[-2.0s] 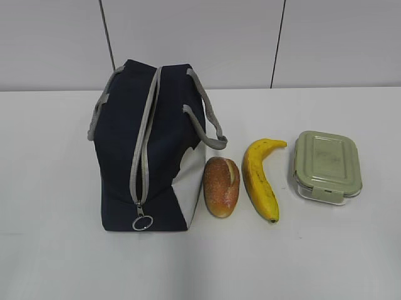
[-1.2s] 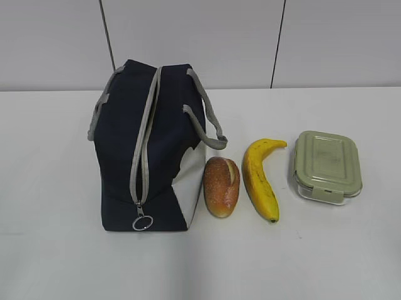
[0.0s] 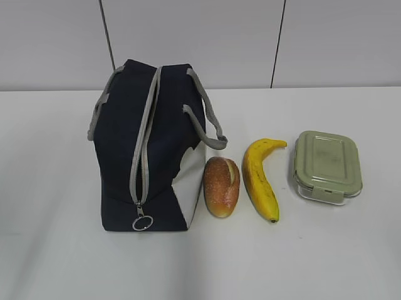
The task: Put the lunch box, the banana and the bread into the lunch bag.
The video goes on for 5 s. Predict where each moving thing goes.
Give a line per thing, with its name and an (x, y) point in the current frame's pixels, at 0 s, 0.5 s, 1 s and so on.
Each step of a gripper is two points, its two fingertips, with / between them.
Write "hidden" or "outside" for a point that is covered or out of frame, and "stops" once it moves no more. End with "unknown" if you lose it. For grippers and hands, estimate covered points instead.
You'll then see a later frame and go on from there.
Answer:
robot's left gripper: outside outside/(4, 86) (48, 87)/(64, 83) (73, 81)/(89, 76) (89, 86)/(112, 79) (106, 89)/(127, 81) (112, 99)/(132, 91) (122, 95)/(122, 95) stops

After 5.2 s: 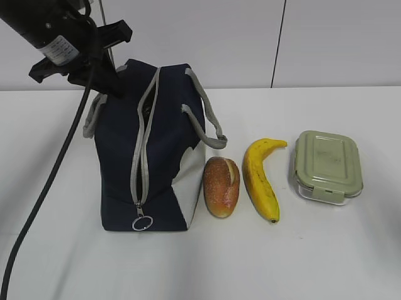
green-lidded lunch box: (328, 167) (328, 167) (328, 167) (328, 167) (328, 167) (328, 167) (324, 166) (320, 165) (316, 164) (309, 160) (304, 145)
robot's right gripper: outside outside (387, 179)/outside (366, 160)/(392, 170) (354, 167)/(377, 178) (351, 162)/(373, 175) (341, 162)/(364, 179) (329, 160)/(348, 179) (322, 158)/(338, 177) (323, 158)/(334, 171) (318, 141)/(326, 155)

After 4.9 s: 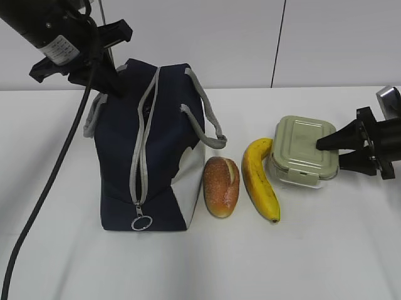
green-lidded lunch box: (304, 151) (302, 103) (240, 69) (181, 38) (177, 84) (178, 101) (181, 118) (170, 128) (162, 111) (159, 107) (155, 108)
bread roll: (221, 187) (221, 187) (221, 187) (221, 187) (226, 186) (228, 185) (231, 184) (231, 184) (228, 185) (227, 186) (224, 186)
robot's right gripper: (319, 147)/(327, 161) (316, 98)/(322, 114) (244, 39)/(251, 60) (197, 28)/(209, 49) (189, 73)/(203, 88) (189, 92)/(205, 104) (189, 110)/(208, 120) (173, 124)/(192, 134) (163, 97)/(182, 110) (157, 93)/(176, 107) (152, 95)/(171, 110)

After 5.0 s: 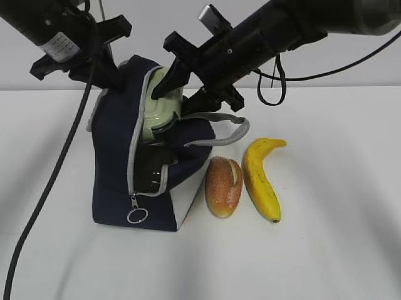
navy lunch bag: (148, 146) (148, 148) (149, 149) (149, 151) (150, 149) (149, 150) (143, 151) stops
green-lidded lunch box: (155, 108) (154, 124) (153, 141) (152, 157) (152, 158) (151, 160) (147, 162) stops
robot's left gripper: (124, 90)/(125, 90) (126, 90)/(126, 90) (127, 90)/(127, 89) (127, 90)/(127, 90) (127, 91)/(127, 91) (121, 95)/(121, 95) (97, 107)/(97, 107) (92, 112)/(92, 112) (91, 112)/(92, 112) (93, 112)/(93, 112) (96, 112)/(96, 112)
robot's right gripper: (152, 95)/(171, 110) (142, 127)/(160, 140) (150, 149)/(167, 160) (147, 152)/(171, 165) (149, 126)/(177, 139) (189, 107)/(218, 110) (236, 59)/(270, 57) (288, 111)/(324, 102) (284, 158)/(319, 151) (253, 171)/(286, 170) (236, 159)/(259, 160)

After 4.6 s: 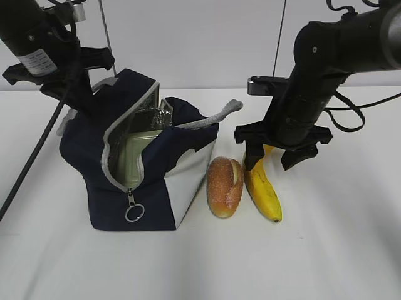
yellow banana: (261, 178) (261, 178) (262, 178) (262, 179) (271, 143) (282, 98) (250, 73) (163, 81) (157, 105) (170, 127) (145, 132)
bread roll: (225, 187) (226, 185) (229, 185) (228, 186) (226, 187) (223, 187) (222, 187) (222, 187) (222, 187) (221, 187) (216, 188)
robot's left gripper: (93, 112)/(93, 112) (98, 111)/(98, 111) (99, 111)/(99, 111) stops
robot's right gripper: (248, 169)/(280, 168) (235, 159)/(257, 160) (236, 163)/(257, 163) (238, 164)/(260, 164) (242, 175)/(260, 175) (270, 132)/(284, 129) (216, 52)/(231, 55) (142, 54)/(155, 66) (141, 84)/(153, 95) (156, 108)/(169, 117) (127, 111)/(141, 122)

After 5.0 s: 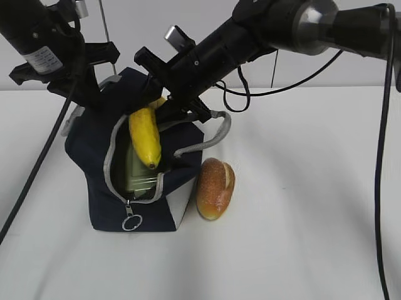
navy lunch bag: (135, 152) (133, 151) (132, 151) (132, 152) (133, 153) (133, 153) (140, 149) (143, 147) (143, 146) (141, 146) (139, 147)
yellow banana: (145, 132) (137, 122) (132, 124) (134, 141) (131, 141) (117, 130) (124, 131) (129, 130) stops
robot's right gripper: (127, 111)/(141, 122) (119, 95)/(132, 108) (122, 94)/(134, 106) (122, 127)/(135, 136) (109, 118)/(122, 129) (101, 111)/(127, 136) (153, 85)/(175, 105) (179, 25)/(200, 49) (182, 20)/(203, 44) outside/(179, 16) outside/(191, 26)

